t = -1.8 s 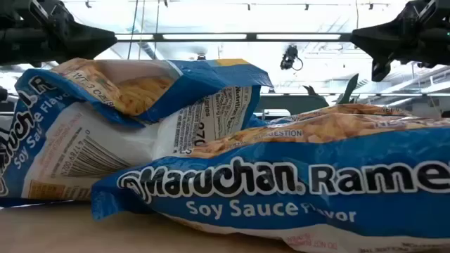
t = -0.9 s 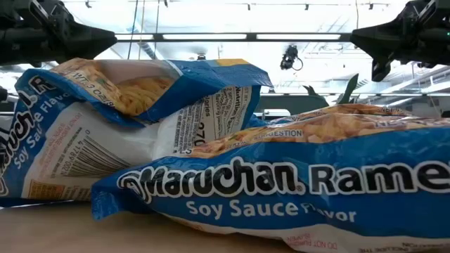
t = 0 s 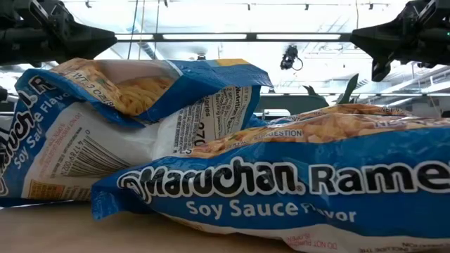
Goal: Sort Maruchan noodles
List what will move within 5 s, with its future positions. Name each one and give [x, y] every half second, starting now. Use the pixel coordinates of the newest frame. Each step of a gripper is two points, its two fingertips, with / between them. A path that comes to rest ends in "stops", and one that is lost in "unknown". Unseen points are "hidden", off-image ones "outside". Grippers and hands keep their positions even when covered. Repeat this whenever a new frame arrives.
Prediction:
robot's left gripper: [116, 40]/[114, 37] [116, 40]/[114, 37] [116, 40]/[114, 37] [116, 40]/[114, 37] [116, 28]/[114, 24] [113, 20]/[112, 15] [124, 22]/[124, 18] [133, 10]/[131, 6] [138, 20]/[134, 10] stops
robot's right gripper: [352, 33]/[350, 38] [352, 33]/[350, 38] [352, 33]/[350, 38] [352, 33]/[350, 38] [351, 32]/[349, 37] [354, 24]/[351, 29] [335, 40]/[334, 44] [329, 64]/[329, 66] [389, 91]/[387, 92] outside outside

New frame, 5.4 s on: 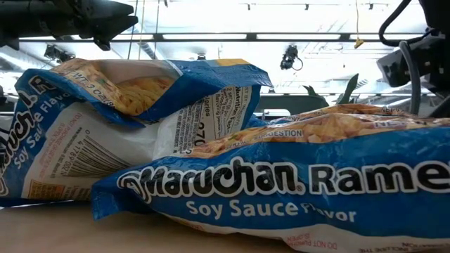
red Maruchan ramen packet: hidden [439, 122] [405, 90] [349, 60] [281, 44] [259, 49] hidden hidden hidden hidden hidden
robot's left gripper: [138, 19]/[134, 10] [138, 18]/[134, 9] [139, 20]/[134, 9] [139, 20]/[134, 9] [139, 21]/[134, 8] [139, 21]/[134, 8] [139, 23]/[134, 10] [139, 23]/[134, 10] [139, 28]/[134, 15] stops
robot's right gripper: outside [449, 101]/[448, 101] [385, 64]/[385, 64] [343, 34]/[343, 34] [284, 11]/[284, 11] [265, 46]/[265, 46] [267, 86]/[267, 87] [285, 86]/[286, 89] [355, 97]/[351, 98] [392, 125]/[383, 122] [372, 129]/[363, 125]

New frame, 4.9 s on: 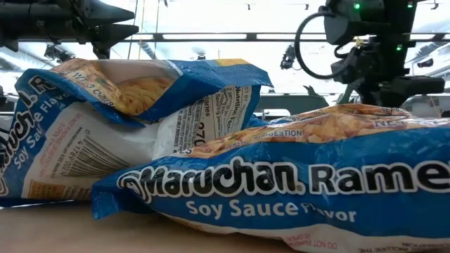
red Maruchan ramen packet: hidden hidden [355, 105] [319, 70] [276, 63] [266, 119] hidden hidden hidden hidden hidden
robot's left gripper: [139, 29]/[134, 16] [139, 30]/[134, 18] [139, 30]/[135, 18] [139, 31]/[135, 19] [139, 31]/[135, 19] [139, 32]/[135, 19] [140, 34]/[136, 22] [140, 39]/[137, 27] stops
robot's right gripper: [377, 129]/[368, 124] [370, 129]/[369, 128] [356, 91]/[356, 91] [315, 46]/[315, 46] [276, 44]/[276, 44] [262, 99]/[262, 99] [283, 122]/[285, 122] [294, 86]/[296, 88] [345, 113]/[345, 114] [370, 138]/[370, 136] [355, 129]/[356, 130]

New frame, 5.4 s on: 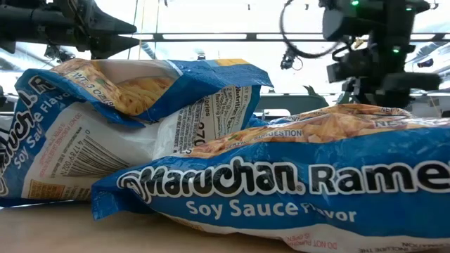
red Maruchan ramen packet: hidden hidden hidden hidden hidden [318, 76] [294, 94] hidden hidden hidden hidden
robot's right gripper: [373, 139]/[365, 137] [372, 161]/[359, 154] [366, 167]/[359, 163] [357, 147]/[357, 147] [339, 77]/[339, 77] [302, 21]/[302, 21] [281, 57]/[281, 56] [270, 116]/[270, 116] [251, 115]/[252, 114] [271, 86]/[271, 89] [351, 84]/[344, 92]

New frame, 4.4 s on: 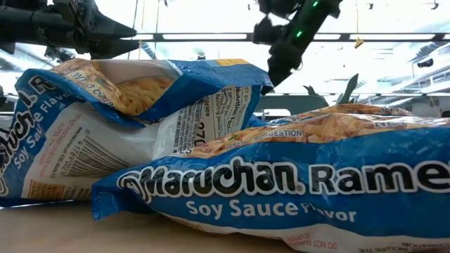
red Maruchan ramen packet: hidden hidden hidden hidden hidden hidden hidden [236, 79] [251, 114] hidden hidden
robot's left gripper: [139, 45]/[137, 34] [139, 47]/[136, 36] [139, 45]/[136, 36] [139, 45]/[136, 36] [139, 47]/[136, 38] [139, 47]/[136, 38] [139, 48]/[136, 37] [139, 48]/[136, 37] [139, 48]/[136, 37] [139, 48]/[137, 38] [133, 46]/[126, 33]
robot's right gripper: [261, 92]/[262, 93] [332, 81]/[326, 88] [431, 93]/[418, 107] outside outside [394, 68]/[394, 68] [299, 17]/[299, 17] [245, 45]/[245, 45] [250, 96]/[250, 96] [283, 108]/[284, 109] [294, 72]/[294, 74]

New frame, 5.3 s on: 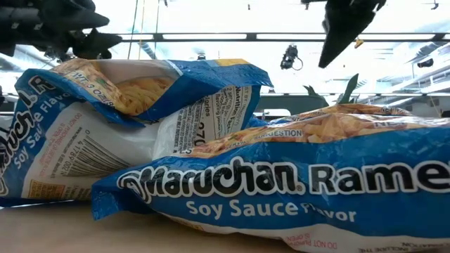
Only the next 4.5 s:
crumpled blue soy sauce ramen packet: [123, 131] [123, 131] [123, 131] [123, 131] [123, 131] [123, 131] [131, 131] [171, 134] [196, 133] [199, 129]
blue soy sauce ramen packet: [292, 181] [292, 181] [292, 181] [292, 181] [292, 181] [292, 181] [292, 181] [296, 179] [299, 178] [300, 177]
robot's left gripper: [121, 41]/[109, 25] [128, 48]/[114, 32] [96, 76]/[74, 57] [112, 78]/[95, 63] [91, 101]/[36, 85] [90, 64]/outside [125, 68]/[44, 66] [148, 120]/[114, 140] [182, 144]/[165, 161] [182, 141]/[174, 149]
robot's right gripper: [321, 67]/[320, 68] [328, 69]/[328, 70] [306, 68]/[306, 69] [284, 56]/[285, 57] [288, 63]/[289, 64] [287, 62]/[288, 64] [292, 56]/[293, 58] stops

